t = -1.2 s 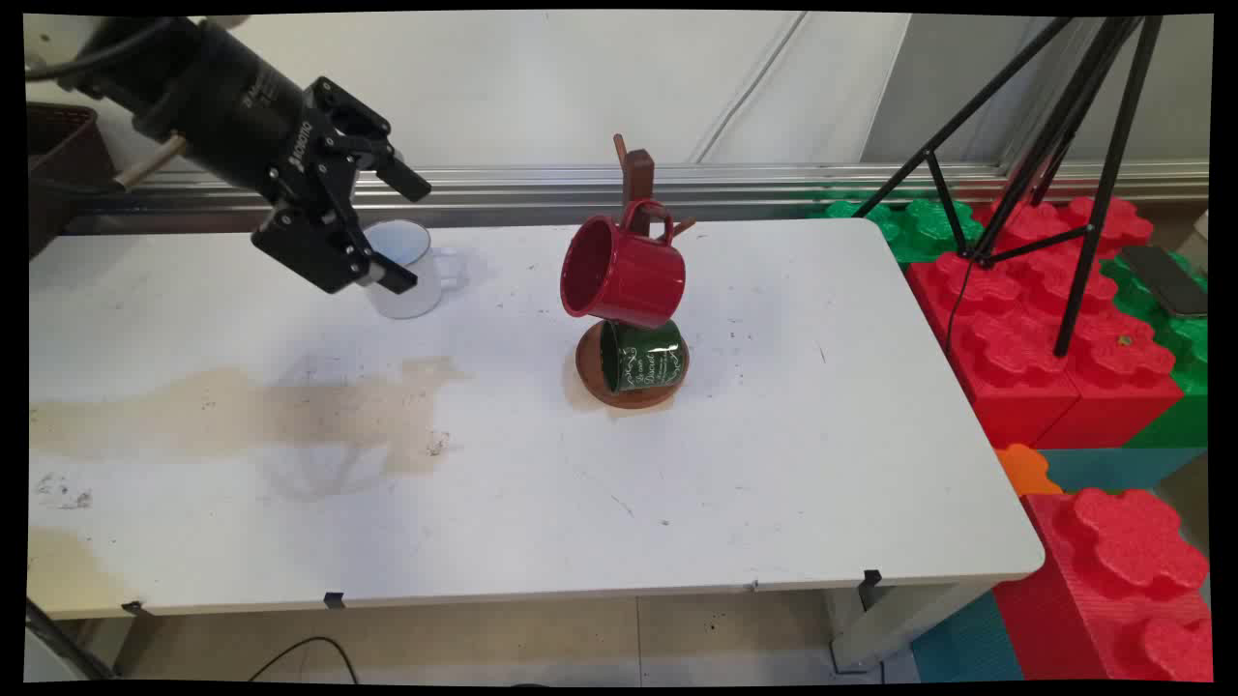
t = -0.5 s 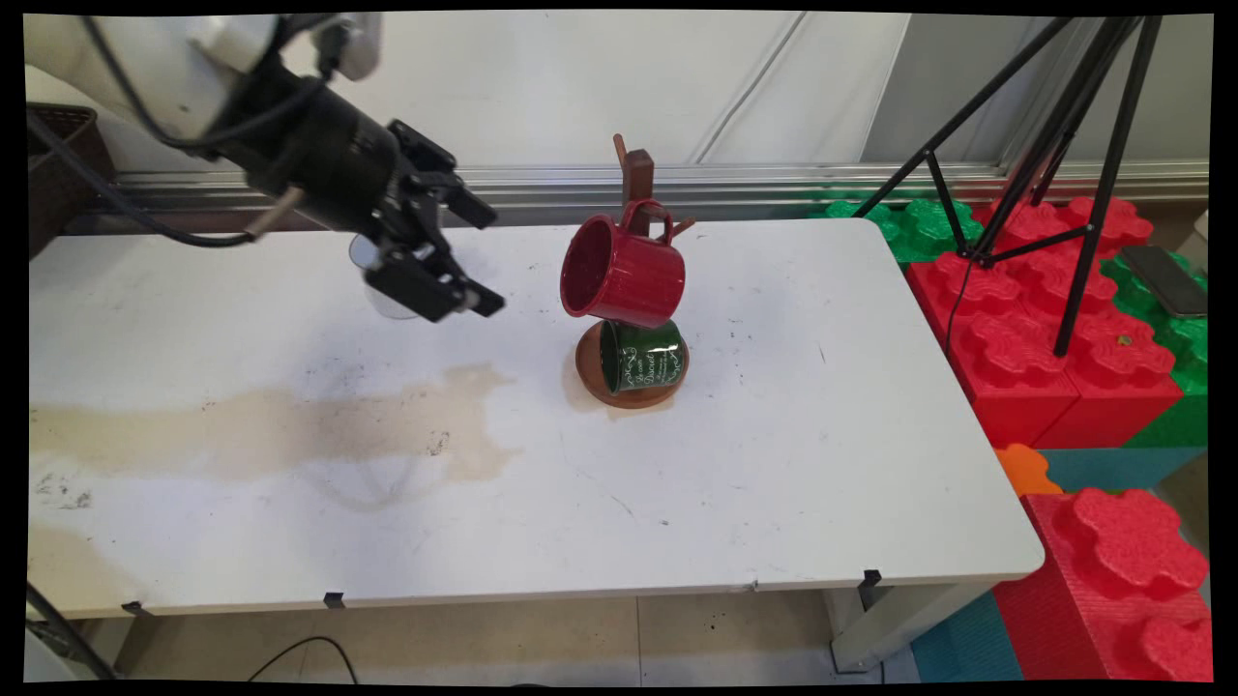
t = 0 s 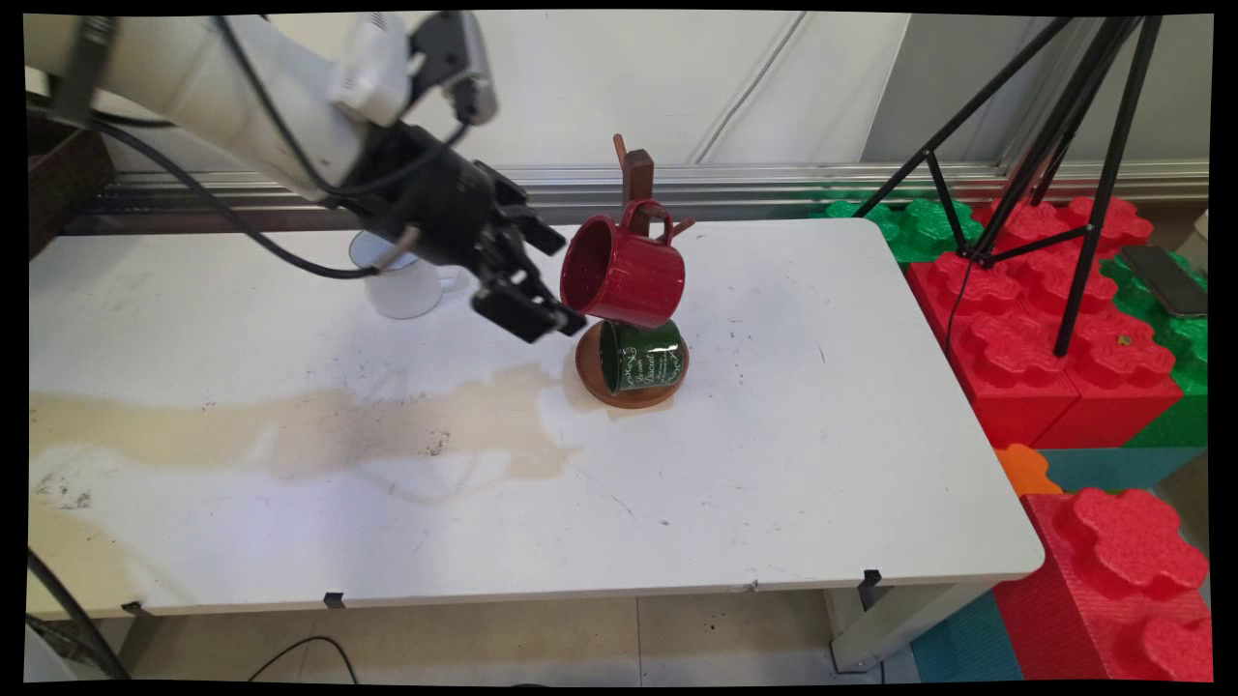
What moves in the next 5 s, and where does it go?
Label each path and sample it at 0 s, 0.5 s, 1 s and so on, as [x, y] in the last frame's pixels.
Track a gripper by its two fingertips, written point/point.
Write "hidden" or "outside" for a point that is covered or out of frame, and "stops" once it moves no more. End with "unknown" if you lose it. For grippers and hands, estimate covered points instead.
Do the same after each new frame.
red mug: [625, 269] [625, 269] [625, 269] [629, 268] [635, 265] [639, 263] [616, 286] [578, 298] [492, 260] [452, 227] [444, 224]
black robot gripper: [561, 246]/[580, 327] [603, 267]/[620, 340] [626, 276]/[655, 335] [652, 301]/[662, 313] [653, 300]/[663, 311] [652, 300]/[662, 311] [626, 326]/[635, 339] [586, 341]/[594, 354] [502, 301]/[508, 314] [461, 266]/[466, 278] [449, 262]/[452, 273]

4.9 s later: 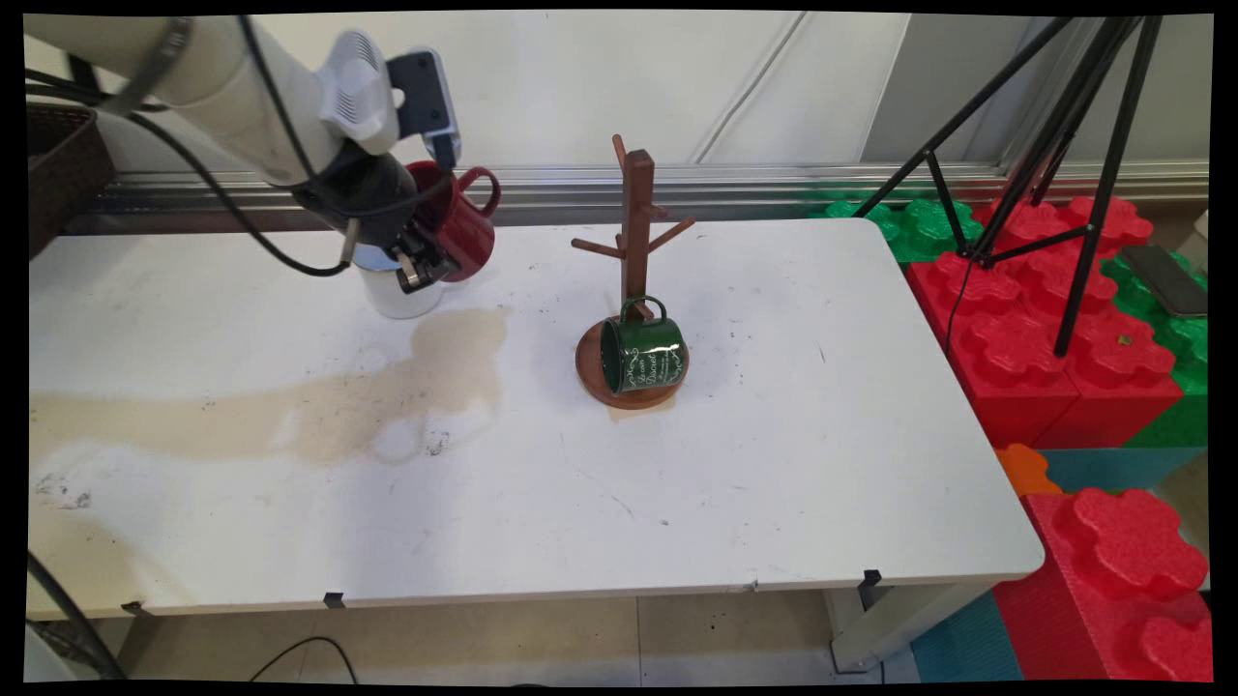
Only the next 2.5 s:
red mug: [441, 220] [451, 241] [457, 273] [463, 296] [467, 306] [470, 315]
black robot gripper: [449, 257]/[453, 269] [450, 279]/[451, 291] [453, 308]/[453, 319] [455, 327]/[453, 340] [457, 334]/[454, 351] [458, 340]/[455, 360]

